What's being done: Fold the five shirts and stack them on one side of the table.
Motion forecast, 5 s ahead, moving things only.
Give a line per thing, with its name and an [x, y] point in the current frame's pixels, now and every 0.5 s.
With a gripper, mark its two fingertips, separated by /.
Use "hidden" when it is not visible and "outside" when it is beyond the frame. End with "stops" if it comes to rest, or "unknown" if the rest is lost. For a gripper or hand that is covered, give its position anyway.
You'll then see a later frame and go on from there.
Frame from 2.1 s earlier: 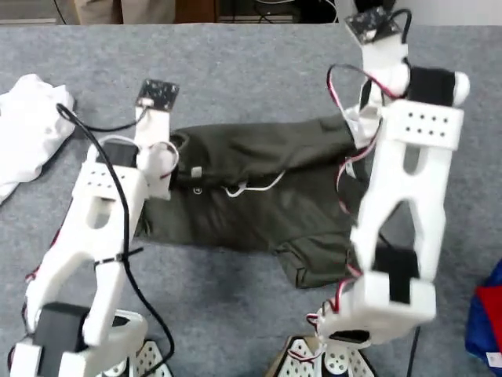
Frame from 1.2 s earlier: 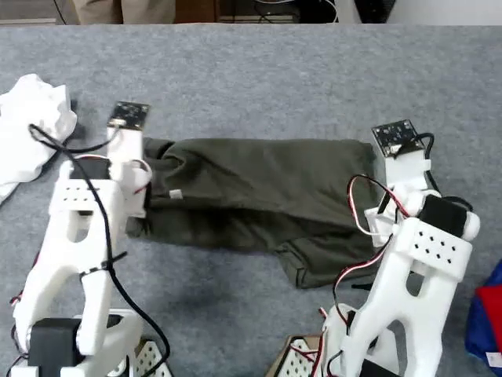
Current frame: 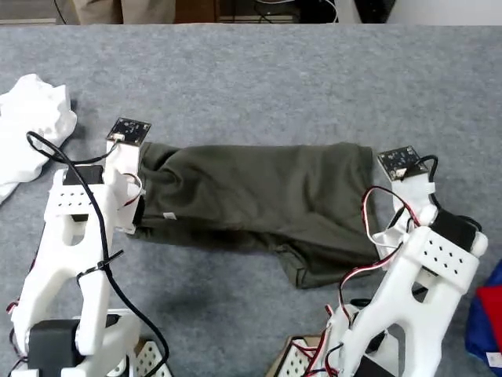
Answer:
left gripper: [133, 210]/[135, 216] [133, 214]/[135, 221] [128, 210]/[135, 226] [129, 163]/[149, 169] [147, 164]/[166, 164] [140, 158]/[153, 158] [132, 149]/[142, 150] [127, 136]/[145, 138] [131, 137]/[152, 141] [133, 145]/[154, 150] [138, 152]/[160, 156]
right gripper: [380, 242]/[384, 247] [380, 248]/[384, 253] [376, 249]/[390, 247] [351, 207]/[372, 196] [335, 168]/[356, 158] [346, 160]/[360, 154] [356, 153]/[365, 149] [355, 148]/[369, 141] [338, 168]/[353, 155] [319, 205]/[331, 190] [314, 218]/[323, 202]

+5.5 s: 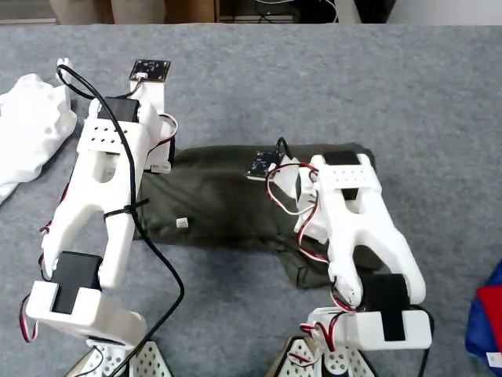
right gripper: [308, 231]/[315, 215] [308, 247]/[314, 235] [308, 263]/[312, 254] [309, 273]/[314, 262] [322, 251]/[330, 231] [326, 243]/[335, 222] [334, 233]/[344, 212] [334, 240]/[342, 224] [334, 244]/[340, 234] [332, 250]/[339, 238] [331, 256]/[338, 241]

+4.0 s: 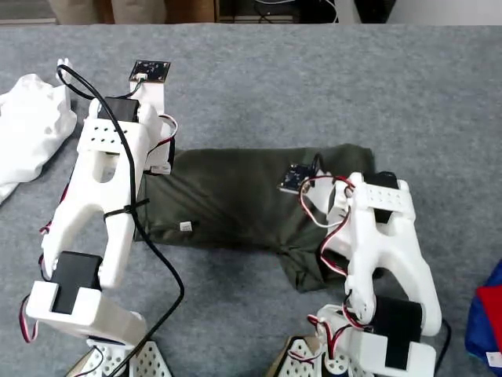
left gripper: [144, 159]/[166, 164] [144, 159]/[166, 164] [144, 159]/[166, 164] [149, 159]/[170, 163] [157, 166]/[175, 168] [147, 158]/[161, 159] [151, 166]/[165, 169] [165, 187]/[179, 192] [164, 202]/[178, 207] [163, 218]/[176, 222] [162, 221]/[176, 225]
right gripper: [334, 244]/[340, 234] [332, 250]/[339, 238] [331, 256]/[338, 241] [331, 223]/[341, 204] [332, 187]/[342, 172] [348, 171]/[357, 159] [353, 172]/[361, 158] [346, 185]/[355, 166] [333, 211]/[340, 191] [319, 237]/[325, 216] [318, 247]/[322, 231]

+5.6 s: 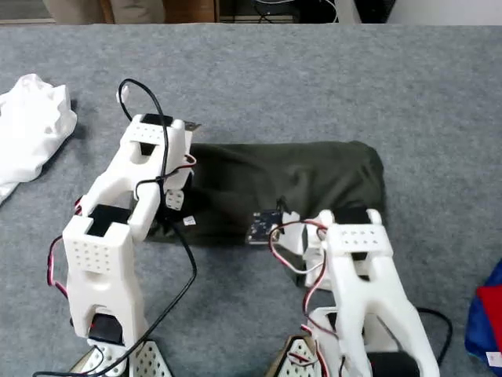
dark green shirt: [264, 203] [263, 202] [261, 202] [260, 201] [260, 201] [261, 202] [261, 202] [259, 196] [254, 188] [250, 186] [249, 187]
left gripper: [158, 219]/[172, 224] [154, 215]/[167, 220] [149, 212]/[163, 217] [144, 208]/[158, 213] [145, 195]/[159, 200] [145, 182]/[160, 188] [145, 172]/[161, 177] stops
right gripper: [314, 265]/[316, 257] [317, 273]/[319, 265] [320, 281]/[321, 274] [322, 290]/[324, 283] [323, 288]/[324, 281] [323, 286]/[325, 280] [325, 281]/[326, 275] [330, 247]/[331, 240] [334, 196]/[335, 190] [327, 173]/[328, 166] [320, 172]/[322, 159]

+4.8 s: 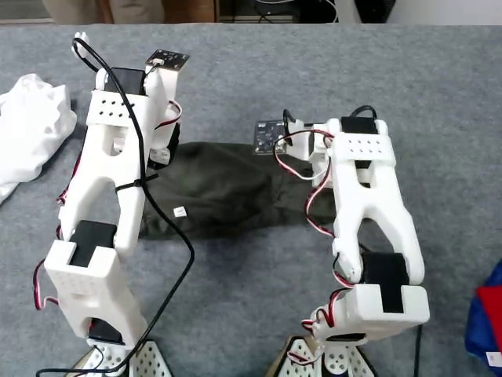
dark green shirt: [249, 187] [249, 187] [249, 187] [249, 187] [249, 187] [249, 187] [249, 187] [249, 187] [246, 185] [241, 181] [255, 181]
left gripper: [144, 172]/[160, 177] [144, 172]/[160, 177] [144, 172]/[160, 177] [143, 172]/[159, 177] [141, 172]/[157, 177] [123, 182]/[148, 183] [123, 200]/[159, 197] [131, 205]/[156, 201] [141, 200]/[150, 199] [139, 176]/[146, 176] [193, 164]/[199, 166]
right gripper: [320, 172]/[321, 164] [321, 176]/[323, 158] [327, 190]/[330, 171] [335, 183]/[340, 165] [335, 178]/[340, 160] [342, 167]/[346, 148] [347, 158]/[351, 139] [348, 166]/[353, 148] [357, 173]/[363, 155] [375, 178]/[389, 165] [417, 184]/[436, 182]

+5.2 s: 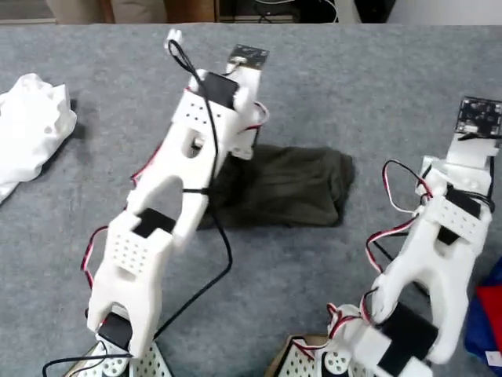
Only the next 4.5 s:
dark green shirt: [267, 182] [289, 181] [293, 180] [298, 182] [301, 184] [301, 185] [300, 186] [301, 186] [303, 186] [308, 185]
left gripper: [229, 166]/[235, 168] [294, 165]/[300, 168] [320, 166]/[326, 169] [324, 160]/[344, 164] [320, 157]/[350, 162] [289, 164]/[313, 169] [258, 170]/[276, 176] [241, 181]/[255, 187] [244, 198]/[258, 203] [250, 207]/[264, 213]
right gripper: [440, 187]/[459, 191] [471, 196]/[488, 205] [475, 199]/[492, 210] [467, 195]/[485, 204] [451, 192]/[469, 197] [402, 188]/[419, 186] [353, 184]/[369, 175] [328, 174]/[342, 163] [341, 156]/[350, 150] [363, 140]/[371, 134]

